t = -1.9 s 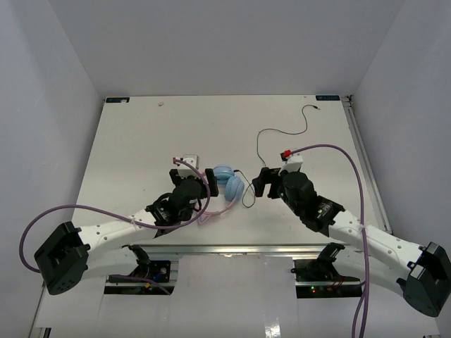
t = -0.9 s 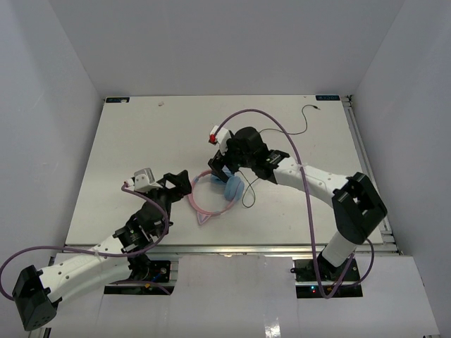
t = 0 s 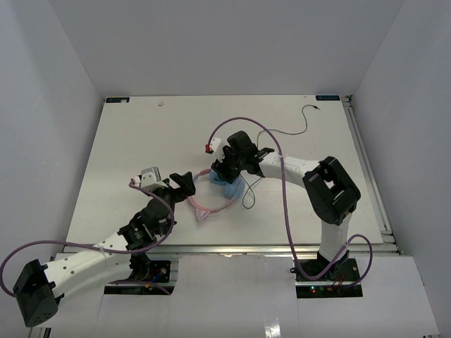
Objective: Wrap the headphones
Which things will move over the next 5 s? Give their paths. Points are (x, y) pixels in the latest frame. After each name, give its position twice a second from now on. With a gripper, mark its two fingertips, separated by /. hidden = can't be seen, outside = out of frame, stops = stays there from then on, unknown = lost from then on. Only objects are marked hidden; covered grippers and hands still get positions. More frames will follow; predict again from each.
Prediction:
pink and blue cat-ear headphones: (218, 190) (218, 180) (231, 175) (230, 180) (230, 185) (231, 188) (216, 175) (190, 164) (189, 163) (191, 163) (193, 160)
robot's left gripper: (168, 178)/(189, 172) (173, 179)/(194, 175) (194, 171)/(216, 171) (200, 168)/(221, 171) (202, 174)/(212, 175) (204, 179)/(206, 180) (188, 169)/(191, 170) (158, 157)/(161, 157) (156, 155)/(159, 155) (159, 155)/(162, 155) (160, 154)/(163, 154)
robot's right gripper: (220, 178)/(225, 168) (229, 171)/(238, 163) (247, 172)/(259, 166) (249, 180)/(261, 174) (247, 181)/(258, 175) (244, 184)/(255, 178) (240, 163)/(258, 146) (245, 194)/(257, 173) (239, 201)/(247, 181) (237, 214)/(242, 190) (234, 213)/(236, 189)

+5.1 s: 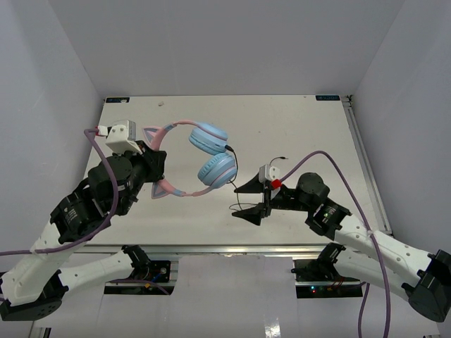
pink and blue cat-ear headphones: (194, 159) (193, 144) (173, 138) (192, 149) (204, 158) (208, 161) (210, 161) (207, 158) (204, 159) (210, 181) (219, 218)
robot's left gripper: (162, 152)/(165, 151) (157, 134)/(160, 134) (136, 131)/(139, 130) (149, 136)/(152, 135) (171, 150)/(174, 150) (179, 150)/(182, 150) (180, 148)/(183, 148) (178, 144)/(181, 145) (176, 144)/(178, 144) (196, 164)/(198, 165) (216, 195)/(217, 197)
robot's right gripper: (231, 213)/(233, 192) (236, 197)/(237, 195) (243, 184)/(243, 184) (258, 154)/(273, 146) (248, 191)/(257, 168) (242, 211)/(240, 186) (228, 220)/(224, 196) (219, 221)/(217, 207) (216, 218)/(215, 215) (214, 204)/(214, 204) (206, 184)/(206, 184)

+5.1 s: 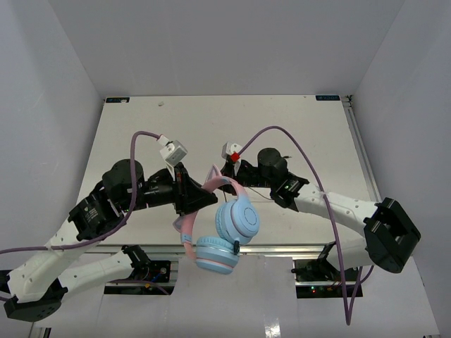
pink and blue cat-ear headphones: (220, 223) (224, 217) (221, 203) (218, 199) (225, 198) (230, 200) (231, 215) (227, 206) (221, 192) (219, 179) (220, 171)
robot's left gripper: (217, 197)/(218, 199) (209, 197)/(211, 199) (195, 189)/(198, 190) (194, 181)/(197, 182) (204, 160)/(206, 162) (225, 178)/(226, 180) (221, 196)/(223, 198) (201, 189)/(204, 190) (190, 183)/(193, 183) (187, 173)/(190, 173) (187, 166)/(190, 166)
robot's right gripper: (207, 183)/(207, 182) (234, 147)/(234, 146) (239, 153)/(239, 152) (239, 150)/(240, 150) (220, 163)/(220, 163) (214, 154)/(214, 154) (226, 139)/(226, 139) (235, 145)/(235, 145) (228, 176)/(228, 176) (221, 200)/(221, 200) (215, 205)/(215, 205)

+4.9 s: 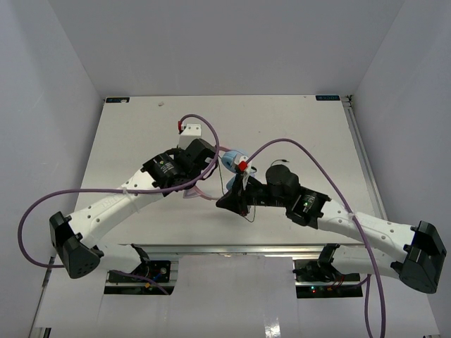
pink and blue cat-ear headphones: (220, 172) (218, 166) (216, 158) (214, 156) (214, 157) (213, 159) (213, 161) (201, 151) (197, 149) (204, 156) (215, 198)
robot's left gripper: (187, 168)/(190, 168) (185, 164)/(188, 164) (181, 157)/(184, 157) (178, 155)/(181, 155) (180, 156)/(183, 156) (181, 157)/(184, 156) (185, 158)/(188, 158) (170, 148)/(173, 147) (162, 145)/(165, 144) (172, 150)/(175, 150) (200, 175)/(202, 176)
robot's right gripper: (215, 204)/(215, 204) (218, 211)/(218, 211) (213, 218)/(215, 215) (213, 218)/(215, 215) (212, 224)/(214, 219) (210, 228)/(212, 223) (218, 220)/(218, 220) (230, 213)/(230, 213) (237, 210)/(237, 210) (242, 204)/(242, 204) (232, 171)/(233, 171)

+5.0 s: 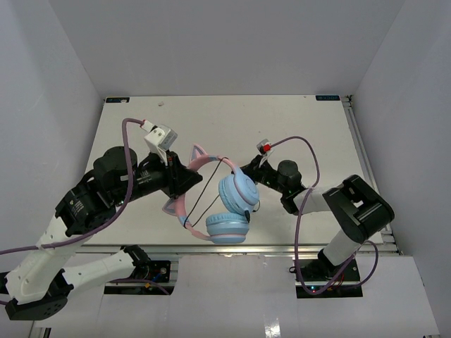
pink and blue cat-ear headphones: (215, 198) (224, 203) (223, 198) (225, 189) (223, 178) (224, 164) (225, 154) stops
robot's left gripper: (200, 175)/(202, 177) (209, 187)/(211, 189) (199, 182)/(202, 183) (196, 176)/(199, 177) (193, 172)/(196, 173) (193, 162)/(196, 162) (191, 155)/(194, 154) stops
robot's right gripper: (232, 171)/(232, 170) (257, 132)/(257, 132) (264, 126)/(264, 126) (247, 142)/(247, 141) (230, 176)/(230, 176) (216, 196)/(216, 196) (217, 203)/(218, 201) (217, 202)/(218, 200) (214, 205)/(217, 201) (217, 208)/(222, 201) (222, 205)/(231, 196)

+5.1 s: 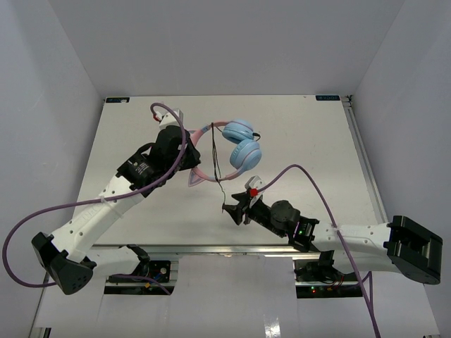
pink and blue cat-ear headphones: (226, 151) (227, 154) (228, 154) (231, 160) (238, 174) (232, 159) (226, 153) (231, 182) (225, 199) (219, 198) (220, 201)
robot's left gripper: (195, 154)/(198, 154) (198, 156)/(201, 155) (200, 156)/(202, 155) (207, 159)/(209, 159) (224, 163)/(226, 164) (207, 146)/(210, 146) (198, 144)/(200, 144) (220, 160)/(221, 162) (221, 171)/(221, 173) (225, 169)/(225, 172) (226, 177)/(226, 180)
robot's right gripper: (223, 205)/(231, 195) (218, 204)/(227, 194) (213, 207)/(221, 197) (218, 203)/(219, 202) (242, 190)/(242, 189) (249, 192)/(250, 191) (249, 192)/(250, 191) (250, 192)/(250, 191) (249, 199)/(249, 198) (245, 194)/(245, 194) (244, 196)/(245, 195)

